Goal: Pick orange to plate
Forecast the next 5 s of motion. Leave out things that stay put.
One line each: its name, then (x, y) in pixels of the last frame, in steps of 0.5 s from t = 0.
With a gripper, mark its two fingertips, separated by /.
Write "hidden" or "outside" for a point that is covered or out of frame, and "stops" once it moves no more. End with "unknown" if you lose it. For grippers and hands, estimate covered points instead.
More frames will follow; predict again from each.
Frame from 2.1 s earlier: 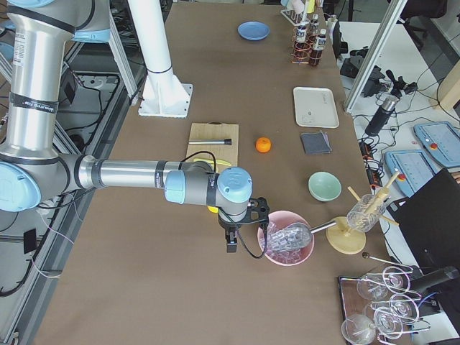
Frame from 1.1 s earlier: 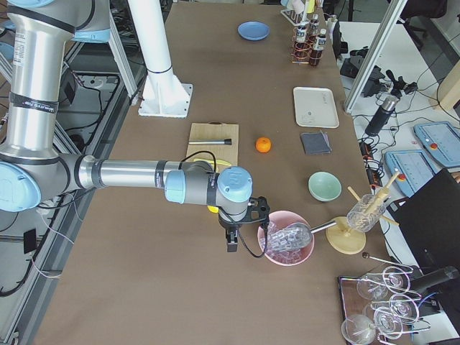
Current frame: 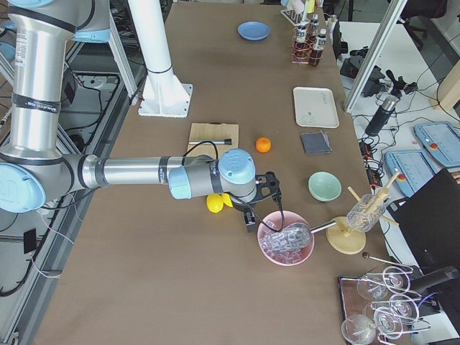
blue plate: (254, 30) (254, 30) (254, 30) (254, 30) (254, 30) (254, 30) (253, 30) (251, 30) (254, 27) (255, 46) (255, 68)
robot's left gripper: outside outside outside/(260, 0) (264, 8)/(260, 12) (260, 16)/(256, 21) (256, 19)/(252, 23) (252, 22)/(250, 24) (250, 25)/(250, 25) (255, 22)/(255, 22) (259, 24)/(259, 24) (256, 54)/(256, 54)
robot's right gripper: (244, 201)/(251, 226) (255, 185)/(259, 208) (261, 149)/(266, 169) (261, 141)/(266, 158) stops

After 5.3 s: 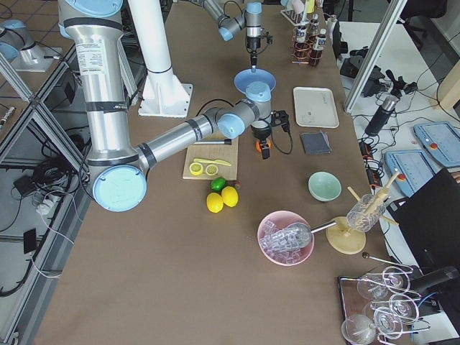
orange: (263, 144) (263, 144) (263, 144) (263, 144) (263, 144) (263, 144) (263, 144) (263, 144) (263, 140) (263, 131) (260, 114)
blue plate: (255, 82) (254, 91) (254, 99) stops
robot's left gripper: (251, 73)/(251, 73) (249, 87)/(249, 87) (251, 85)/(251, 88) (266, 54)/(266, 58) (270, 27)/(268, 31) (267, 15)/(264, 20) (263, 15)/(260, 19) stops
robot's right gripper: (261, 142)/(265, 158) (260, 141)/(265, 158) (260, 140)/(264, 156) (265, 136)/(267, 152) (269, 134)/(271, 149) (267, 134)/(268, 148) (263, 137)/(265, 151) (263, 142)/(265, 155) (263, 141)/(264, 153) (263, 126)/(263, 136) (262, 99)/(259, 107)

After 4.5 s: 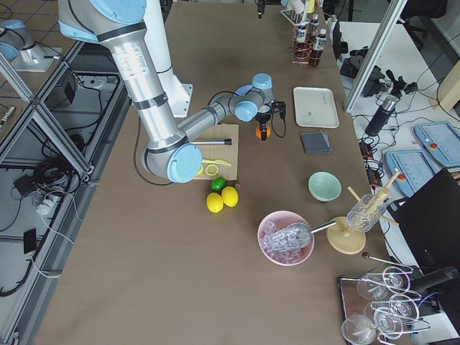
orange: (263, 132) (260, 115) (257, 99) (255, 95) stops
robot's left gripper: (261, 15)/(258, 19) (259, 15)/(257, 19) (258, 15)/(256, 19) (258, 15)/(256, 19) (257, 15)/(254, 19) (252, 11)/(251, 16) outside outside stops
robot's right gripper: (263, 127)/(263, 138) (262, 100)/(259, 108) (258, 94)/(255, 102) (256, 94)/(252, 102) (262, 87)/(259, 98) (272, 92)/(270, 103) (276, 117)/(278, 130) (275, 165)/(280, 183) (260, 205)/(261, 228) (251, 218)/(252, 243) (246, 222)/(246, 247)

